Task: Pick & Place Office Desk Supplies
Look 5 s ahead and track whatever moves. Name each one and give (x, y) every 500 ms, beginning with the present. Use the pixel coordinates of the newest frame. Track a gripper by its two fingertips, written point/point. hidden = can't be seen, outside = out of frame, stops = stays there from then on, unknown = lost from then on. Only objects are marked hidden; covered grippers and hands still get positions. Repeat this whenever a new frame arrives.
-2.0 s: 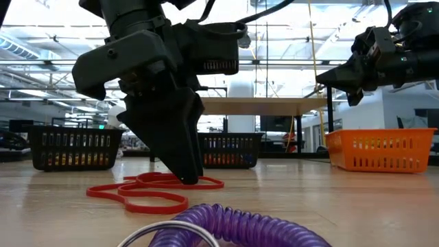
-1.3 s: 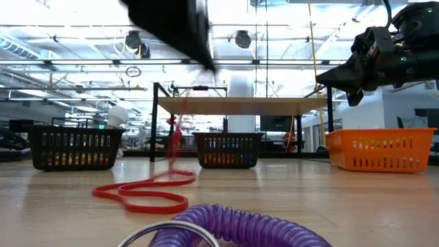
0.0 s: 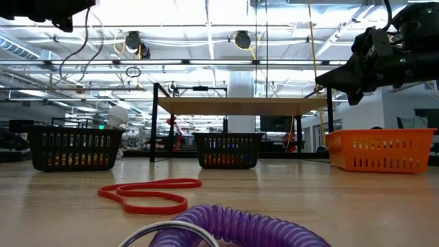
red rubber band: (80, 48) (81, 67) (82, 81) (83, 77) (84, 72) (83, 82) (79, 115) (75, 148) (74, 157) stops
robot's left gripper: outside (84, 19)/(84, 19) (85, 38)/(85, 38) (85, 20)/(85, 20) (101, 1)/(101, 1) (102, 44)/(102, 44) (85, 98)/(85, 98) (80, 134)/(80, 134) (92, 137)/(90, 138) (100, 120)/(90, 121) (107, 24)/(100, 20)

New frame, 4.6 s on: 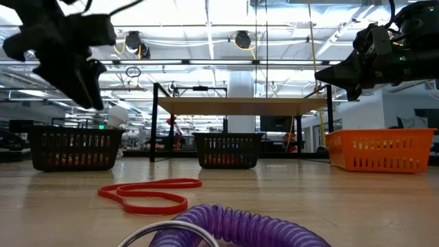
robot's left gripper: (104, 109)/(93, 108) (103, 15)/(100, 13) (93, 30)/(93, 30) (95, 53)/(94, 52) (92, 57)/(92, 57) (97, 67)/(96, 67) (105, 71)/(105, 70) (106, 73)/(106, 73) (109, 76)/(109, 76) (109, 78)/(109, 78) (110, 87)/(110, 87)
robot's right gripper: (317, 83)/(317, 83) (317, 83)/(317, 83) (317, 83)/(317, 83) (316, 83)/(316, 84) (316, 79)/(316, 79) (316, 94)/(316, 95) (303, 86)/(303, 86) (252, 78)/(251, 78) (213, 72)/(213, 72) (194, 108)/(191, 112) (243, 58)/(190, 103)

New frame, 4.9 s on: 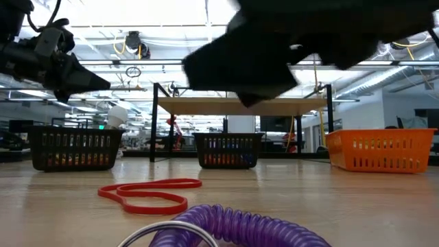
purple coil keychain with metal ring: (230, 242) (234, 238) (243, 220) (277, 193) (304, 171) (304, 171) (304, 171) (313, 172) (285, 112) hidden (357, 5)
robot's right gripper: (206, 60)/(175, 101) (119, 187)/(117, 188) outside (246, 134)/(246, 134) (302, 109)/(293, 108) (290, 135)/(283, 135) (292, 163)/(284, 162) (295, 188)/(288, 185) (274, 129)/(273, 129) outside outside

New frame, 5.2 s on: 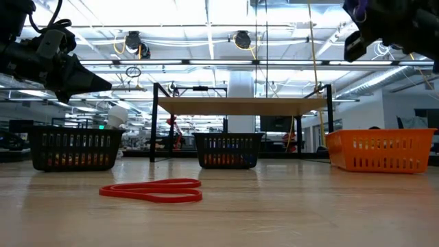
purple coil keychain with metal ring: (357, 5) (353, 11) (353, 12) (339, 16) (316, 29) (269, 68) (232, 105) (223, 130) (226, 150) stops
robot's right gripper: (347, 5)/(346, 7) (345, 19)/(343, 20) (345, 21)/(343, 23) (341, 27)/(340, 29) (311, 29)/(310, 30) (258, 72)/(258, 73) (229, 109)/(230, 109) (221, 131)/(222, 131) (220, 128)/(222, 131) (234, 11)/(233, 20) outside

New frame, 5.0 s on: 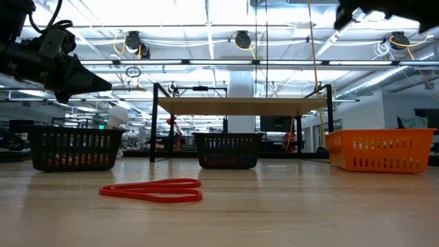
red rubber band: (154, 191) (154, 191) (154, 191) (154, 191) (154, 191) (154, 191) (154, 191) (154, 190) (156, 189) (164, 151) (170, 24)
robot's left gripper: (112, 86)/(112, 86) (112, 86)/(112, 86) (112, 86)/(112, 86) (112, 86)/(112, 86) (131, 30)/(130, 30) (174, 56)/(172, 51) (171, 134)/(156, 128) (158, 167)/(139, 173) (156, 203)/(139, 215) (155, 167)/(155, 167) outside
robot's right gripper: outside (336, 19)/(336, 19) (338, 39)/(338, 39) (338, 41)/(337, 41) (335, 43)/(335, 43) (330, 52)/(330, 52) (330, 54)/(330, 54) (333, 45)/(333, 45) (337, 45)/(337, 45) (341, 41)/(341, 42) (345, 35)/(344, 35)

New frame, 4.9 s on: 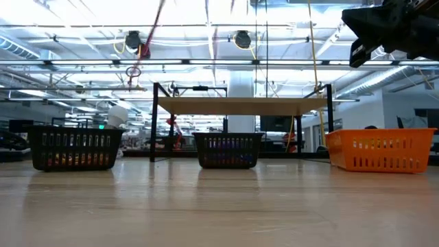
red rubber band: (180, 38) (137, 19) (99, 24) (85, 33) (86, 41) (87, 38) (112, 45) (89, 79) (86, 121) (80, 156) (80, 156)
robot's left gripper: outside outside outside (77, 7)/(77, 7) (84, 11)/(84, 11) outside (103, 9)/(103, 9) (105, 41)/(105, 41) (92, 83)/(92, 83) (89, 99)/(88, 97) (86, 107)/(80, 93)
robot's right gripper: (343, 37)/(343, 38) (347, 34)/(346, 34) (348, 22)/(347, 22) (344, 32)/(344, 32) stops

